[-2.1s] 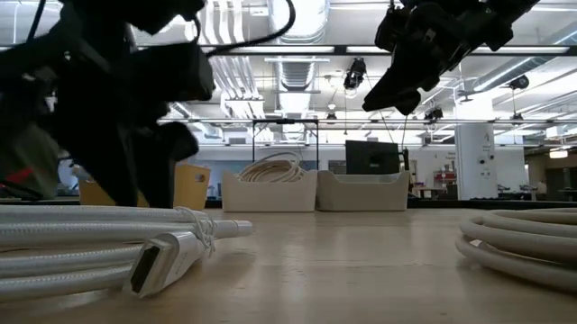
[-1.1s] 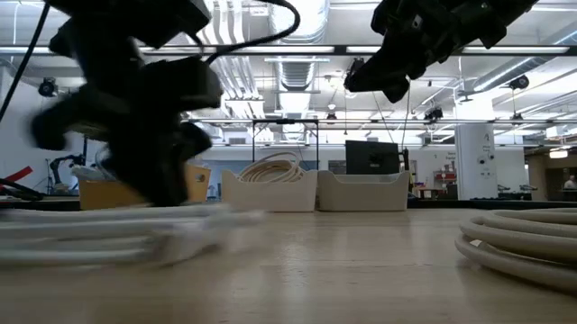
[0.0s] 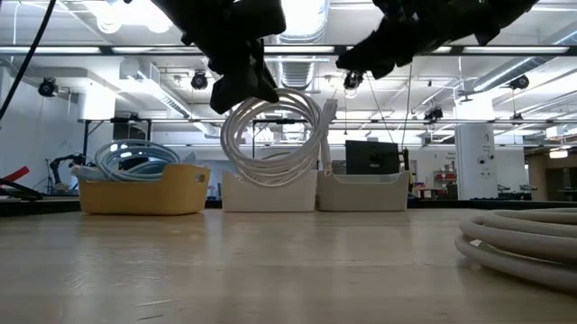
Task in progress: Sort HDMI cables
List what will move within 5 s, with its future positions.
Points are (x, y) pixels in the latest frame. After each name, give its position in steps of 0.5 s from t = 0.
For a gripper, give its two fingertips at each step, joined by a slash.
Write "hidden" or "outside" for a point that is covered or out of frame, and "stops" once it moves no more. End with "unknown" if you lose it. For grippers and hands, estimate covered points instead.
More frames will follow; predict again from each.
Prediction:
white braided coiled HDMI cable: (275, 138) (274, 134) (273, 134) (275, 133) (298, 133) (336, 135) (358, 150) (357, 173) (358, 179) (360, 185) (362, 193)
robot's left gripper: (273, 95)/(274, 97) (271, 91)/(272, 94) (269, 87)/(270, 90) (269, 87)/(269, 90) (267, 84)/(270, 93) (265, 83)/(271, 95) (266, 84)/(272, 96) (266, 84)/(273, 95) (265, 84)/(272, 95) (265, 85)/(272, 96) (257, 92)/(265, 103)
robot's right gripper: (339, 63)/(337, 66) (328, 64)/(325, 70) (286, 95)/(290, 103) (288, 123)/(290, 123) (307, 121)/(308, 121) (351, 94)/(352, 94) (366, 150)/(367, 150) (354, 169)/(354, 169) (361, 157)/(362, 154) (372, 147)/(374, 144) (407, 118)/(406, 117)

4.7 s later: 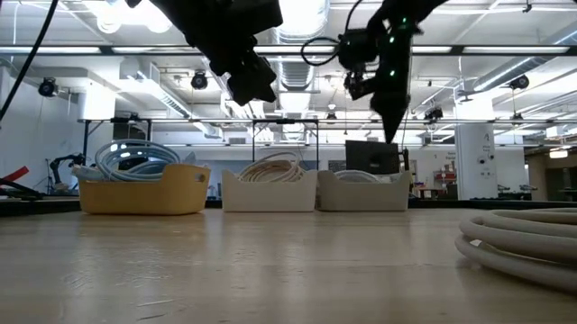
white coiled HDMI cable: hidden hidden hidden hidden hidden hidden (492, 106) (369, 120) (363, 164) (363, 176) (363, 180)
robot's left gripper: (263, 87)/(270, 97) (259, 94)/(266, 104) (259, 94)/(267, 104) (259, 94)/(267, 103) (276, 116)/(281, 121) (280, 113)/(282, 116) (280, 114)/(282, 118) (279, 113)/(282, 118) (278, 114)/(282, 118) (278, 114)/(282, 118) (275, 119)/(279, 122)
robot's right gripper: (388, 142)/(389, 140) (434, 109)/(430, 109) outside outside outside outside (460, 109)/(458, 109) (388, 104)/(389, 103) (382, 153)/(383, 152) (372, 154)/(377, 151) (367, 137)/(373, 134)

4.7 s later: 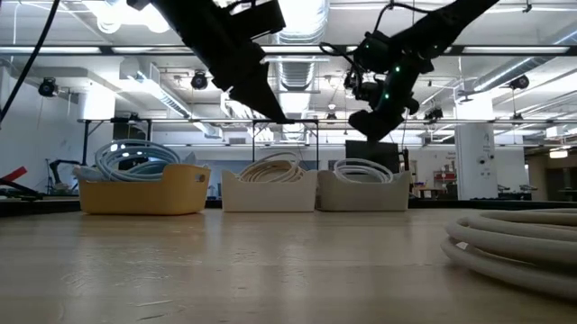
beige coiled HDMI cable: (534, 251) (534, 251) (534, 251) (534, 251) (537, 251) (515, 225) (385, 169) (301, 113) (275, 154) (265, 164) (266, 165)
robot's left gripper: (277, 115)/(282, 118) (274, 119)/(279, 122) (273, 114)/(276, 118) (282, 109)/(284, 110) (288, 107)/(286, 106) (288, 107)/(286, 106) (272, 89)/(270, 88) (244, 48)/(247, 46) (237, 68)/(240, 69) (233, 77)/(235, 78) (233, 77)/(236, 78)
robot's right gripper: (369, 146)/(376, 142) (365, 137)/(369, 136) (428, 119)/(422, 128) (494, 121)/(476, 137) (552, 228)/(518, 231) (526, 240)/(516, 239) (379, 148)/(380, 147) (310, 105)/(312, 105) (293, 146)/(296, 146) (281, 159)/(285, 160) (285, 158)/(289, 158)

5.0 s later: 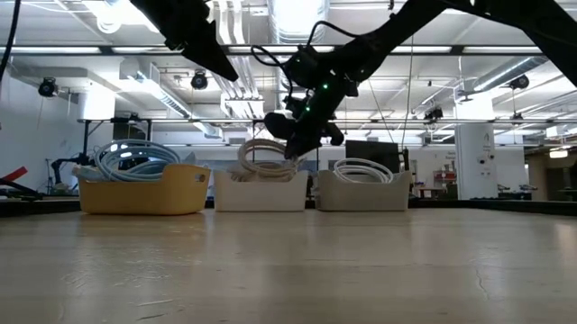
beige coiled HDMI cable: (266, 165) (263, 169) (261, 174) stops
robot's left gripper: (233, 77)/(236, 78) (233, 77)/(236, 77) (228, 65)/(234, 62) (200, 45)/(204, 38) (172, 58)/(175, 49) (161, 58)/(162, 48) (154, 78)/(155, 68) (150, 87)/(150, 76) (149, 98)/(149, 90) (148, 106)/(148, 101) (147, 107)/(147, 102)
robot's right gripper: (285, 158)/(289, 158) (280, 157)/(290, 158) (266, 128)/(276, 131) (298, 119)/(307, 120) (361, 51)/(354, 62) (432, 23)/(417, 37) (465, 30)/(447, 45) (465, 47)/(449, 63) (456, 60)/(444, 74) stops

